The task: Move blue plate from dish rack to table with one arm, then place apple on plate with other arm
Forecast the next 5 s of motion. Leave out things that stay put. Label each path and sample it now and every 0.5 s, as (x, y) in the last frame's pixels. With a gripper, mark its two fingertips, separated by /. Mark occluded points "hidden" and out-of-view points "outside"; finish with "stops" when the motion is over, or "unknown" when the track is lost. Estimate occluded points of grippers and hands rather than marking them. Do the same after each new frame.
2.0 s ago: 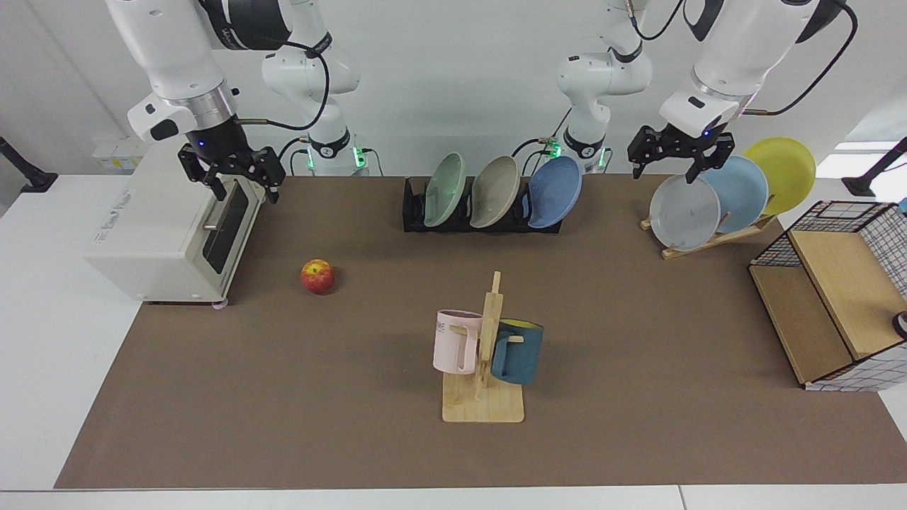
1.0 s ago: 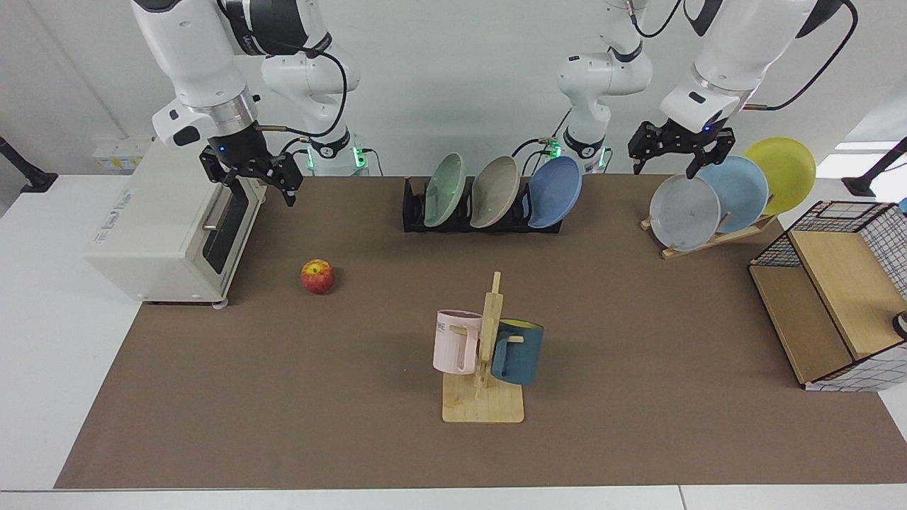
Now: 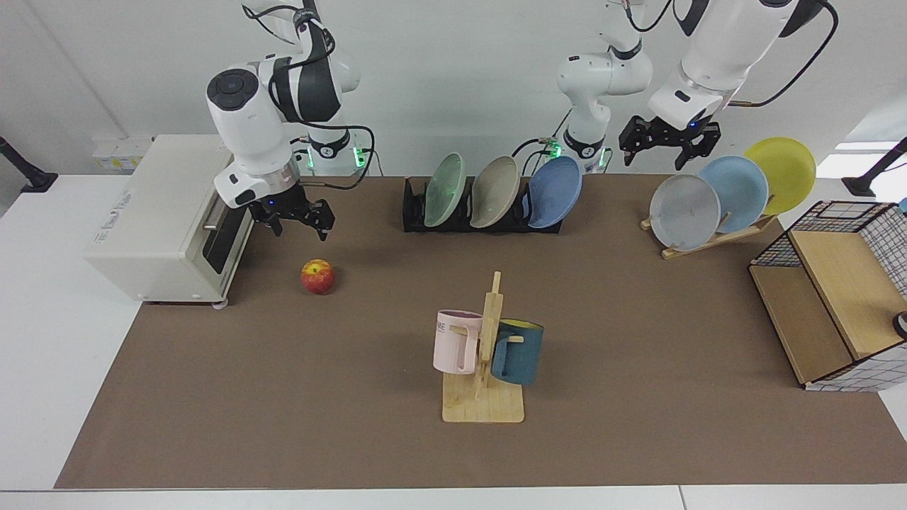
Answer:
red apple: (317, 276) (317, 276) (317, 276) (317, 276) (317, 276) (316, 276) (304, 268) (297, 260) (285, 241) stops
blue plate: (553, 193) (553, 193) (553, 193) (553, 193) (552, 193) (549, 193) (545, 191) (548, 192) (562, 194) (582, 197) (600, 216)
left gripper: (278, 234)/(323, 239) (289, 252)/(332, 257) (293, 269)/(335, 275) (297, 279)/(336, 285) (298, 281)/(335, 285) (299, 280)/(332, 284) (287, 271)/(322, 276) (279, 263)/(317, 269) (265, 242)/(306, 249) stops
right gripper: (626, 166)/(677, 170) (596, 168)/(643, 173) (564, 174)/(605, 181) (557, 177)/(596, 186) (551, 178)/(588, 186) (540, 175)/(573, 181) (546, 173)/(559, 175) (552, 173)/(561, 174) (570, 169)/(579, 170) (591, 171)/(600, 173) (617, 195)/(623, 200)

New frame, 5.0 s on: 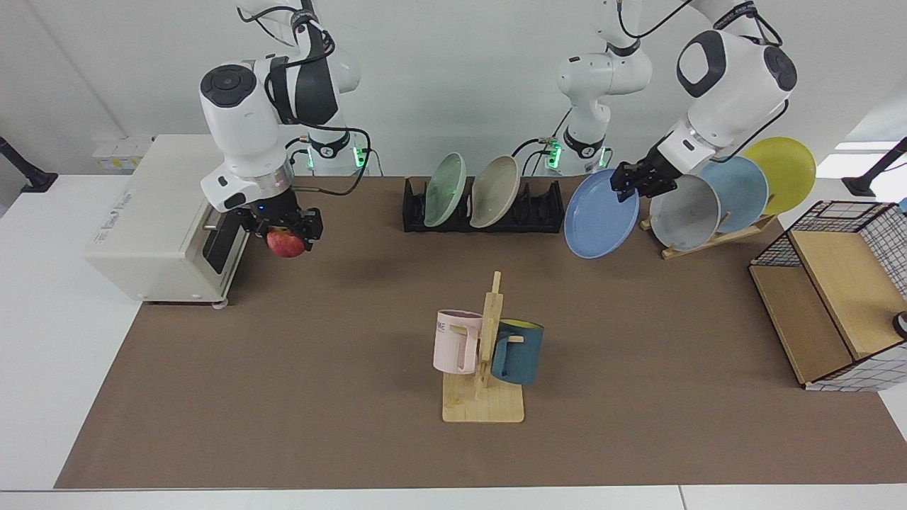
red apple: (286, 241) (292, 241) (292, 241) (292, 241) (293, 241) (294, 241) (295, 241) (303, 241) (329, 240) (383, 233) (442, 240)
blue plate: (601, 214) (580, 259) (563, 268) (531, 276) (515, 278) (503, 278) (494, 279) (483, 283) stops
left gripper: (266, 242)/(308, 249) (271, 242)/(313, 249) (271, 242)/(313, 249) (272, 242)/(313, 249) (272, 242)/(315, 249) (274, 242)/(315, 249) (274, 242)/(316, 249) (282, 243)/(324, 250) (311, 243)/(350, 250) (366, 236)/(402, 243) (425, 243)/(459, 249)
right gripper: (618, 193)/(624, 198) (600, 244)/(603, 249) (582, 254)/(585, 259) (549, 261)/(551, 266) (533, 262)/(536, 268) (519, 263)/(522, 268) (513, 264)/(519, 270) (513, 264)/(531, 274) (526, 265)/(557, 274) (588, 244)/(632, 251) (625, 198)/(674, 205)

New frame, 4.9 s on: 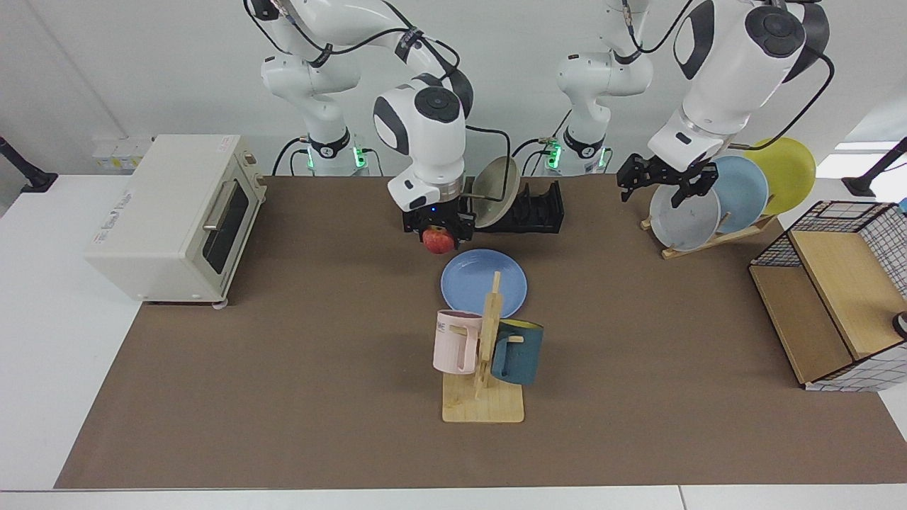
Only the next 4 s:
red apple: (439, 238) (467, 260) (479, 275) stops
left gripper: (422, 241)/(456, 246) (450, 262)/(483, 269) (462, 277)/(495, 284) (465, 282)/(497, 289) (449, 281)/(490, 288) (410, 275)/(457, 278) (356, 264)/(407, 264) (275, 240)/(328, 237) (243, 217)/(298, 214)
right gripper: (624, 200)/(673, 207) (633, 184)/(685, 191) (637, 179)/(691, 185) (643, 176)/(696, 183) (649, 176)/(700, 183) stops

